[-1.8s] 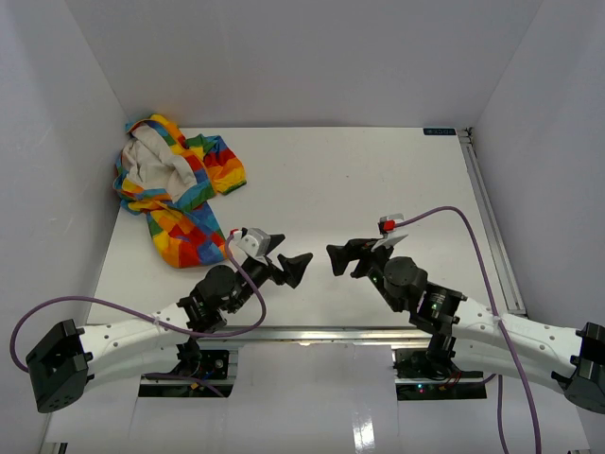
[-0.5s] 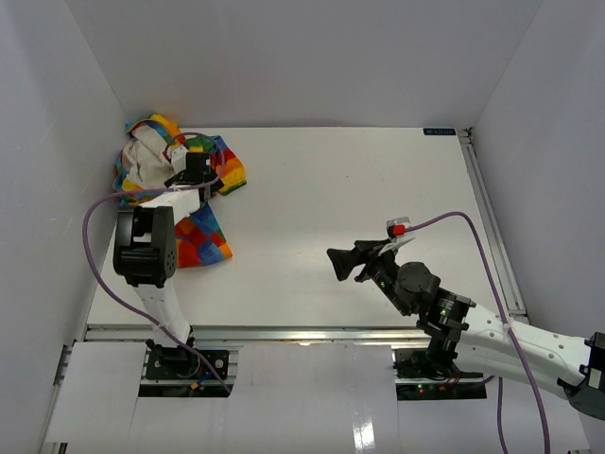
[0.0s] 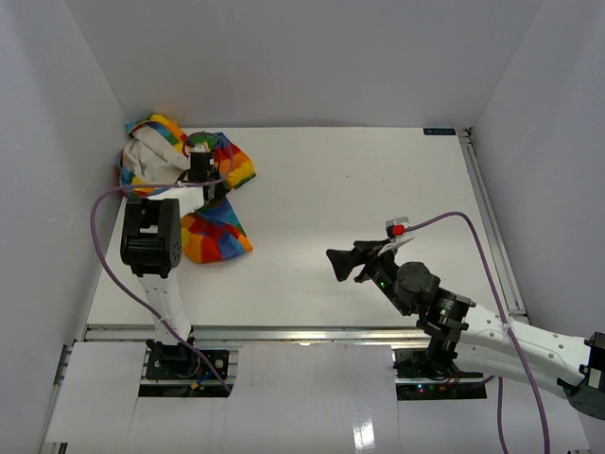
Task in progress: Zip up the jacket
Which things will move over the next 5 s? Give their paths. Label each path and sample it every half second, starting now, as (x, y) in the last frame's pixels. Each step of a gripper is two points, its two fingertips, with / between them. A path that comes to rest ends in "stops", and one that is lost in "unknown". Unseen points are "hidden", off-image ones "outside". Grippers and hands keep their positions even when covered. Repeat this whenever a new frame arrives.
rainbow patchwork jacket: (185, 187) (261, 201) (276, 211) (282, 216) stops
robot's left gripper: (223, 193)/(223, 193) (329, 235)/(329, 235) (307, 227)/(328, 231) (260, 237)/(282, 235) (237, 226)/(260, 221) (231, 215)/(251, 208) (247, 205)/(247, 205) (217, 220)/(223, 217) (243, 196)/(259, 190) (247, 207)/(261, 204) (246, 212)/(246, 212)
robot's right gripper: (328, 250)/(352, 243) (332, 246)/(357, 240) (331, 248)/(359, 242) (349, 234)/(375, 235) (345, 245)/(368, 245) (343, 249)/(362, 248) (338, 242)/(357, 241) (336, 242)/(356, 241) stops

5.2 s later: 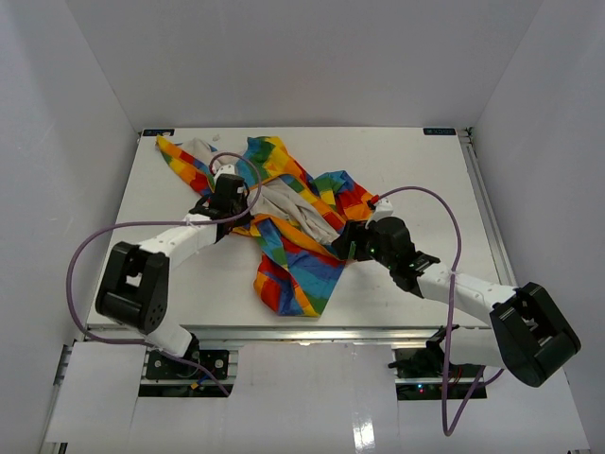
rainbow patchwork jacket: (282, 218) (291, 227) (312, 242) (329, 248) (329, 248) (329, 246) (304, 238) stops
robot's left gripper: (245, 215)/(245, 215) (276, 242)/(276, 242) (314, 269)/(314, 269) (351, 233)/(360, 237) (294, 175)/(318, 177) (279, 209)/(298, 214) (243, 224)/(247, 223) (258, 247)/(268, 244) (285, 238)/(300, 239) (318, 258)/(331, 267) (357, 242)/(357, 242)
robot's right gripper: (333, 243)/(354, 241) (337, 244)/(360, 244) (346, 236)/(370, 238) (361, 228)/(385, 234) (353, 233)/(378, 239) (343, 284)/(366, 287) (346, 246)/(371, 252) (354, 169)/(379, 170) (366, 170)/(393, 172) (371, 231)/(395, 236) (370, 225)/(392, 230)

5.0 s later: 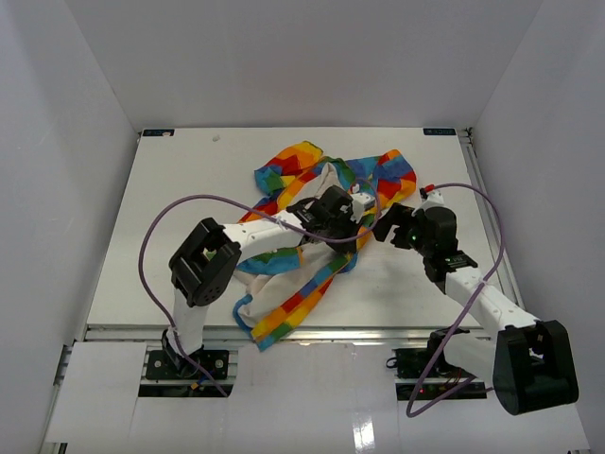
rainbow patchwork jacket: (307, 235) (339, 202) (341, 200) (329, 201) stops
robot's left gripper: (354, 248)/(354, 248) (329, 172)/(339, 172) (319, 224)/(329, 226) (260, 230)/(275, 228) (306, 222)/(318, 225) (336, 267)/(347, 270) (341, 263)/(353, 265) (352, 261)/(352, 261) (353, 259)/(353, 259) (352, 255)/(352, 255) (333, 242)/(333, 242)
robot's right gripper: (371, 225)/(393, 229) (369, 229)/(391, 233) (382, 230)/(406, 236) (375, 247)/(399, 250) (358, 257)/(377, 257) (374, 247)/(395, 251) (379, 251)/(400, 254) (366, 262)/(386, 264) (356, 266)/(372, 268) (357, 257)/(370, 259) (361, 261)/(375, 268)

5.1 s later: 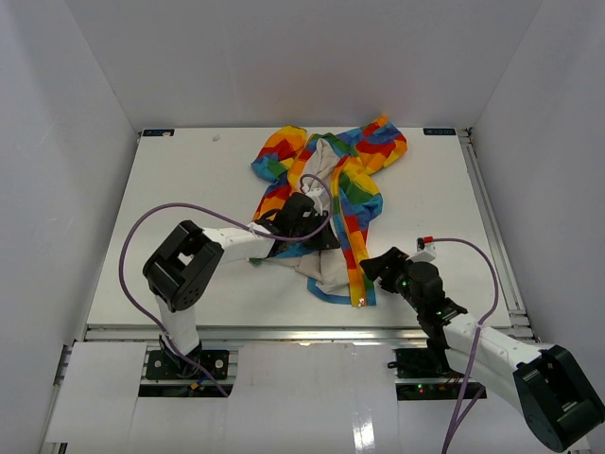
rainbow patchwork jacket: (324, 201) (324, 201) (324, 201) (323, 198) (316, 193) stops
robot's left gripper: (336, 245)/(339, 245) (342, 264)/(355, 265) (348, 261)/(361, 261) (354, 255)/(354, 255) (323, 243)/(323, 243) (325, 246)/(325, 246) (331, 242)/(331, 242) (331, 242)/(331, 242) (332, 243)/(332, 243) (322, 231)/(331, 230) (284, 224)/(298, 224)
robot's right gripper: (361, 262)/(376, 269) (365, 257)/(379, 264) (365, 257)/(379, 264) (366, 256)/(380, 263) (349, 264)/(364, 269) (332, 273)/(345, 274) (329, 283)/(339, 283) (332, 285)/(336, 285) (333, 285)/(334, 285) (330, 279)/(330, 279) (333, 255)/(333, 255)

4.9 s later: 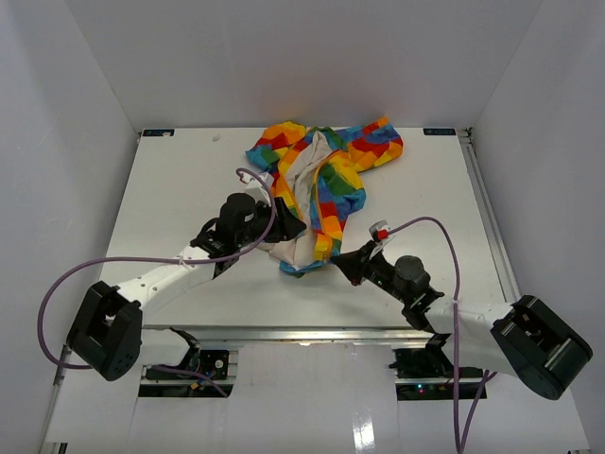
robot's left gripper: (291, 225)/(304, 224) (280, 228)/(294, 228) (285, 227)/(300, 226) (282, 230)/(282, 230) (273, 225)/(281, 225) (288, 236)/(302, 234) (288, 234)/(290, 233) stops
robot's right gripper: (332, 257)/(332, 257) (339, 259)/(339, 259) (341, 257)/(341, 257) (331, 269)/(331, 269) (329, 277)/(329, 277) (328, 277)/(328, 277) (328, 270)/(328, 270) (329, 272)/(329, 272) (328, 275)/(328, 275) stops

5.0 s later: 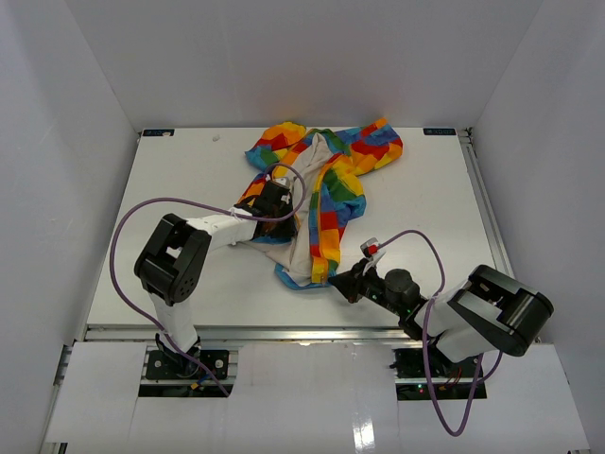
rainbow patchwork jacket: (313, 191) (313, 191) (313, 191) (313, 191) (313, 191) (313, 191) (313, 191) (314, 193) (314, 197) (313, 200) (311, 204)
robot's left gripper: (288, 233)/(295, 232) (291, 233)/(291, 233) (293, 229)/(293, 229) (291, 231)/(298, 230) (295, 231)/(295, 231) (289, 223)/(289, 223) (292, 223)/(292, 223) (292, 232)/(292, 232) (293, 235)/(293, 235) (288, 236)/(288, 236) (291, 248)/(291, 248)
robot's right gripper: (329, 278)/(329, 278) (329, 278)/(329, 278) (329, 278)/(329, 278) (329, 278)/(329, 278) (329, 278)/(329, 278) (329, 278)/(329, 278) (329, 280)/(329, 280) (327, 273)/(327, 273) (322, 264)/(322, 264) (317, 255)/(317, 255) (314, 257)/(314, 257)

